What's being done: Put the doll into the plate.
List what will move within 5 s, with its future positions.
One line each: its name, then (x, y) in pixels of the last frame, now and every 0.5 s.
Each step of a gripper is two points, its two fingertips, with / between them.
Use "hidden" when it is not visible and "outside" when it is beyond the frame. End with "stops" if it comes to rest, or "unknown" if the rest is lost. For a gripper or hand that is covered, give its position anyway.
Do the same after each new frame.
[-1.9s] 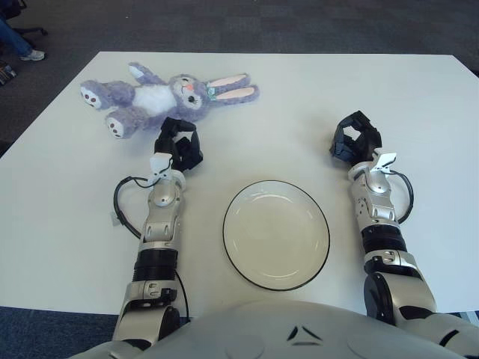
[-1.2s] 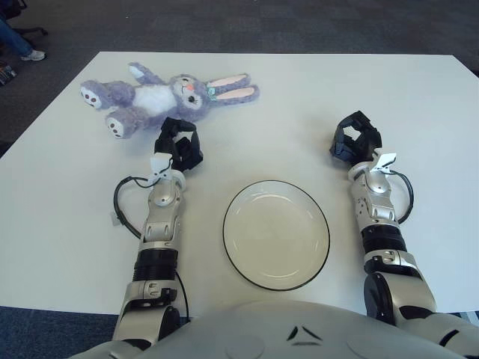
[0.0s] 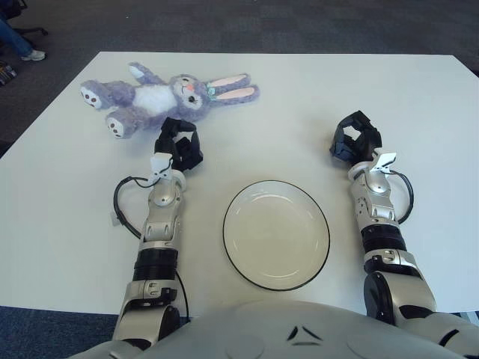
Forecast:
left gripper: (194, 131)/(193, 126) (194, 131)/(193, 126) (194, 131)/(193, 126) (194, 131)/(193, 126) (194, 131)/(193, 126) (194, 131)/(193, 126) (192, 130)/(195, 125) (189, 128)/(200, 122) (185, 126)/(204, 119) (177, 123)/(198, 112) (167, 121)/(190, 105)
right gripper: (339, 128)/(341, 123) (339, 128)/(341, 123) (339, 128)/(341, 123) (339, 128)/(341, 123) (339, 128)/(341, 123) (339, 128)/(341, 123) (340, 128)/(341, 124) (341, 128)/(341, 124) (342, 128)/(342, 124) (353, 125)/(347, 118) (368, 121)/(354, 111)

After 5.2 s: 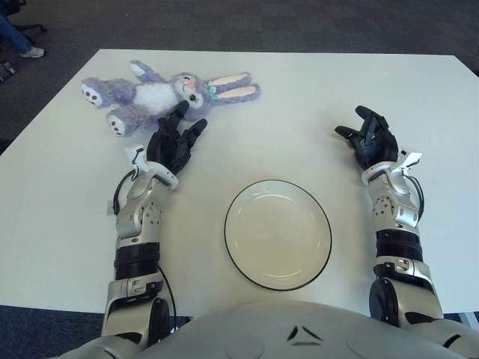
left gripper: (162, 120)/(186, 102) (179, 123)/(189, 100) (194, 126)/(190, 96) (203, 126)/(189, 92) (206, 126)/(190, 94) (200, 122)/(176, 90) (188, 113)/(150, 81) (177, 110)/(128, 80) (166, 109)/(107, 82) (156, 107)/(92, 86) (150, 106)/(89, 93)
right gripper: (373, 120)/(357, 108) (363, 121)/(357, 110) (352, 124)/(355, 111) (340, 129)/(347, 109) (338, 130)/(345, 110) (338, 131)/(345, 111) (338, 132)/(344, 112) (338, 133)/(344, 113) stops

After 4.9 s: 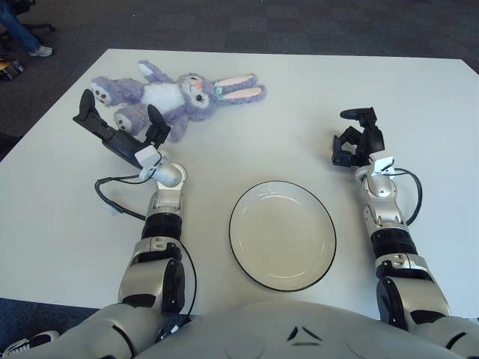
purple plush rabbit doll: (171, 97) (171, 97) (171, 97) (169, 97) (168, 96) (172, 93) (176, 90) (179, 88) stops
left gripper: (150, 105)/(88, 91) (148, 110)/(95, 103) (148, 113)/(102, 114) (147, 110)/(106, 113) (146, 106)/(100, 105) (148, 100)/(101, 98) (151, 94)/(101, 90) (156, 84)/(109, 83) (160, 77)/(114, 80) (160, 76)/(110, 84) (158, 75)/(107, 84)
right gripper: (335, 136)/(341, 114) (335, 136)/(341, 114) (335, 136)/(341, 114) (336, 135)/(341, 115) (335, 135)/(340, 115) (335, 134)/(338, 120) (335, 133)/(336, 125) (334, 133)/(335, 126) stops

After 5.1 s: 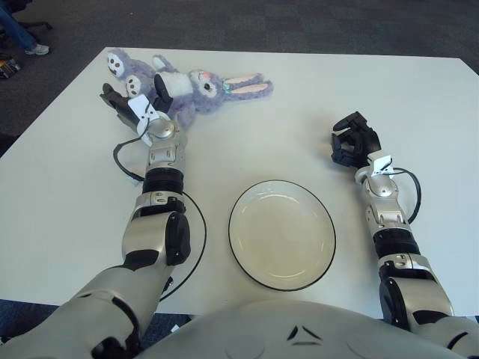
purple plush rabbit doll: (181, 87) (183, 87) (185, 87) (186, 88) (188, 89) (189, 89) (192, 90) (198, 92) (206, 95) (219, 99) (239, 107)
left gripper: (157, 75)/(106, 85) (151, 74)/(125, 77) (149, 75)/(132, 78) (155, 76)/(137, 79) (161, 77)/(142, 81) (167, 79)/(149, 82) (173, 80)/(161, 81) (180, 83)/(173, 83) (189, 89)/(184, 88) (201, 97)/(202, 94) (220, 110)/(225, 105)

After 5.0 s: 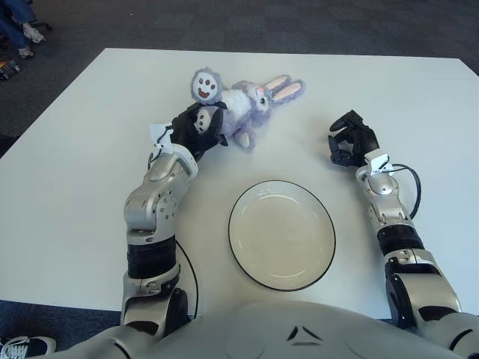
purple plush rabbit doll: (239, 107) (255, 114) (260, 116) (263, 118) (263, 118) (264, 120) (266, 121) (269, 122) (272, 123) (275, 125) (278, 127)
left gripper: (220, 110)/(225, 105) (227, 119)/(235, 114) (228, 123)/(239, 116) (226, 123)/(239, 117) (225, 123)/(239, 117) (227, 125)/(240, 120) (229, 127)/(241, 122) (232, 129)/(244, 123) (234, 129)/(247, 123) (236, 131)/(250, 125) (238, 132)/(252, 127)
right gripper: (330, 136)/(330, 129) (330, 136)/(330, 129) (330, 136)/(330, 129) (331, 137)/(332, 130) (333, 138)/(339, 126) (326, 147)/(339, 109) (323, 150)/(334, 92) (321, 145)/(320, 81) (315, 146)/(304, 80) (314, 146)/(295, 83) (313, 145)/(290, 87)

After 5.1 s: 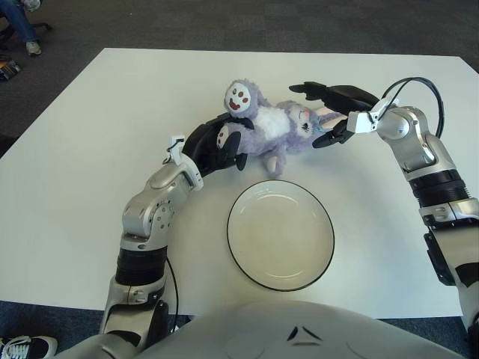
purple plush rabbit doll: (279, 127) (283, 129) (286, 130) (288, 131) (288, 132) stops
left gripper: (239, 132)/(253, 127) (242, 134)/(257, 130) (244, 136)/(259, 131) (247, 137)/(262, 132) (248, 138)/(263, 132) stops
right gripper: (313, 145)/(290, 87) (311, 145)/(288, 92) (307, 146)/(286, 95) (304, 150)/(283, 101) (305, 152)/(282, 104) (307, 154)/(281, 107) (307, 155)/(282, 111) (305, 155)/(288, 114) (304, 155)/(292, 118) stops

